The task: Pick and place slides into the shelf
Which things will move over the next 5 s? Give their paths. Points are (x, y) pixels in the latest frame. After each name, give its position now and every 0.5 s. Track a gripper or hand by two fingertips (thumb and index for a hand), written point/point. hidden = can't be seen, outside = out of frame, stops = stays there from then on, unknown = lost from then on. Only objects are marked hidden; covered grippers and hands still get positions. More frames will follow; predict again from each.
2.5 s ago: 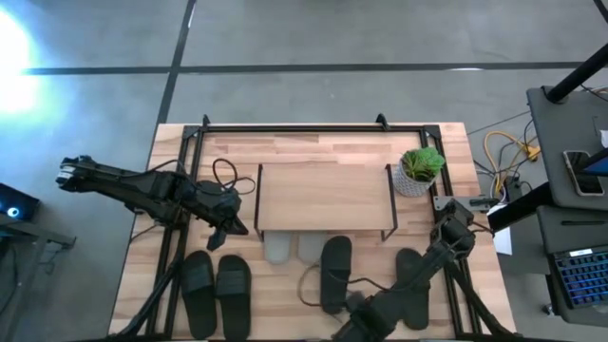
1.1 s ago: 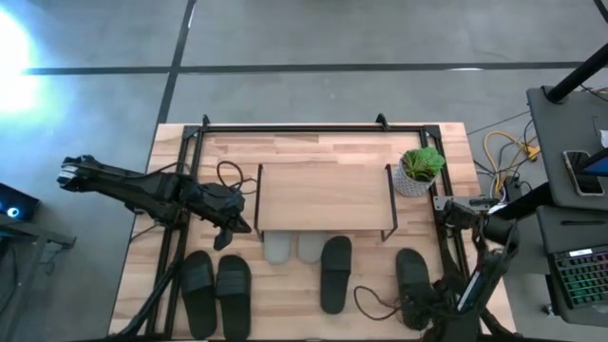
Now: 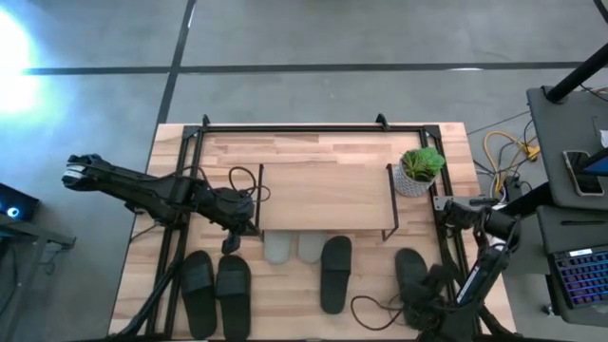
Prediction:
black slide sandal: (412, 289) (411, 286) (410, 286) (408, 285) (407, 284) (399, 282) (386, 278) (374, 274) (369, 278) (368, 284) (368, 287)
robot's right gripper: (419, 291)/(423, 282) (417, 281)/(422, 273) (412, 285)/(416, 274) (410, 277)/(413, 266) (409, 268)/(410, 267) (394, 279)/(394, 279) (371, 264)/(371, 263) (369, 257)/(369, 257) (367, 264)/(368, 263) (365, 274)/(370, 264) (371, 277)/(380, 269)

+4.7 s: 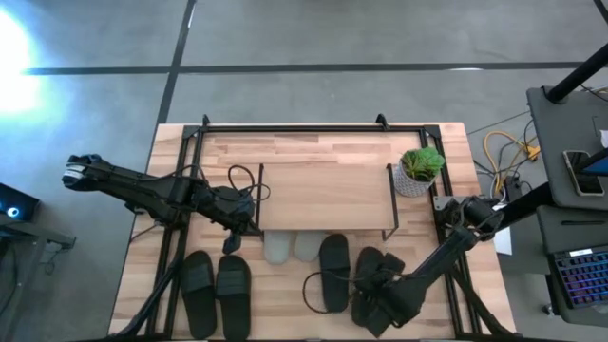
black slide sandal: (368, 287) (368, 287) (368, 286) (369, 281) (369, 272) (365, 258) (364, 256) (364, 256) (364, 254) (365, 252) (366, 249)
black slide sandal: (334, 273) (334, 273) (334, 273) (334, 273) (334, 273) (334, 273) (334, 273) (334, 273) (335, 264) (337, 254) (337, 248)
robot's right gripper: (366, 286)/(373, 276) (375, 308)/(385, 300) outside (366, 339)/(366, 339) (379, 314)/(379, 314) (381, 303)/(381, 303) (369, 314)/(369, 314) (346, 320)/(346, 320) (333, 310)/(333, 310) (325, 289)/(325, 289) (357, 314)/(357, 314)

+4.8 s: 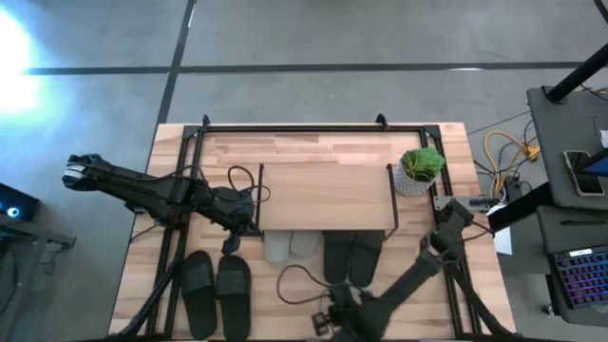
black slide sandal: (366, 251) (367, 246) (368, 242) (369, 238) (369, 238) (368, 237) (368, 237) (368, 236) (368, 229) stops
black slide sandal: (337, 248) (337, 248) (337, 248) (337, 246) (339, 238) (340, 230) stops
robot's right gripper: (332, 308)/(332, 308) (360, 308)/(360, 308) (367, 283)/(367, 283) (360, 287)/(360, 287) (334, 289)/(334, 289) (337, 264)/(337, 264) (356, 298)/(356, 298) (364, 285)/(364, 285) (370, 265)/(370, 265) (367, 269)/(367, 269) (342, 268)/(342, 268)

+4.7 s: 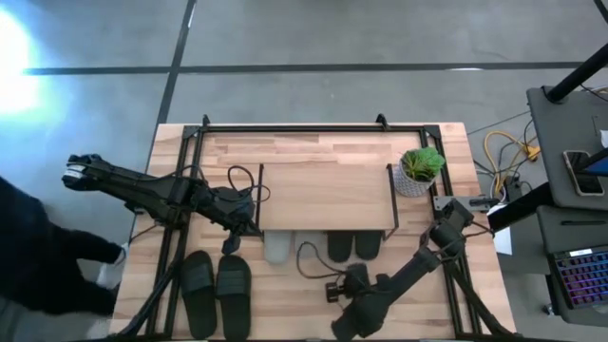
human hand: outside outside (21, 215)/(27, 219) (11, 256)/(18, 261) outside outside outside outside outside outside outside
robot's left gripper: (261, 234)/(261, 234) (261, 234)/(261, 234) (261, 234)/(261, 234) (261, 234)/(261, 234) (262, 234)/(262, 234) (259, 236)/(259, 236) (259, 236)/(259, 236) (259, 236)/(259, 236) (255, 238)/(255, 238) (238, 232)/(238, 232) (229, 226)/(229, 226)
robot's right gripper: (352, 276)/(352, 276) (337, 264)/(337, 264) (340, 256)/(340, 256) (336, 283)/(336, 283) (312, 279)/(312, 279) (305, 262)/(305, 262) (306, 257)/(306, 257) (308, 258)/(308, 258) (286, 267)/(286, 267) (278, 266)/(278, 266) (275, 267)/(275, 267)

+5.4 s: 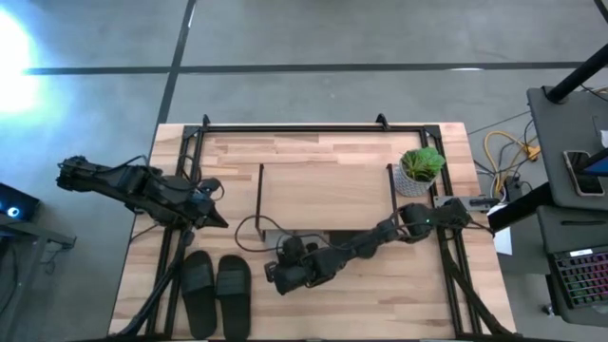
robot's left gripper: (226, 226)/(226, 226) (227, 227)/(227, 227) (230, 228)/(230, 228) (236, 231)/(236, 231) (241, 235)/(241, 235) (242, 235)/(242, 235) (243, 236)/(243, 236) (244, 236)/(244, 236) (240, 244)/(240, 244) (232, 266)/(232, 266) (216, 251)/(216, 251)
robot's right gripper: (279, 255)/(279, 255) (279, 249)/(279, 249) (281, 263)/(281, 263) (340, 278)/(340, 278) (370, 289)/(370, 289) (370, 274)/(370, 274) (363, 265)/(363, 265) (366, 251)/(366, 251) (362, 275)/(362, 275) (300, 324)/(300, 324) (273, 312)/(273, 312)

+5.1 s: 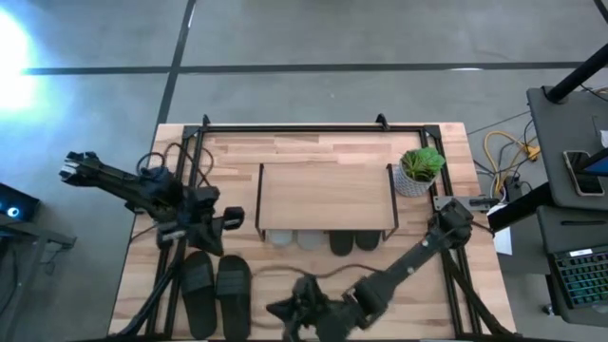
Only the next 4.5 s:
robot's left gripper: (218, 253)/(218, 253) (193, 226)/(193, 226) (192, 251)/(192, 251) (189, 241)/(188, 244) (196, 245)/(197, 254) (202, 257)/(199, 267) (199, 268)/(195, 276) (200, 274)/(196, 281) (201, 279)/(198, 286) (196, 283)/(196, 284)
robot's right gripper: (267, 307)/(267, 307) (262, 281)/(262, 281) (283, 276)/(284, 275) (294, 298)/(304, 292) (299, 307)/(312, 298) (301, 309)/(315, 300) (302, 310)/(315, 301) (303, 308)/(317, 299) stops

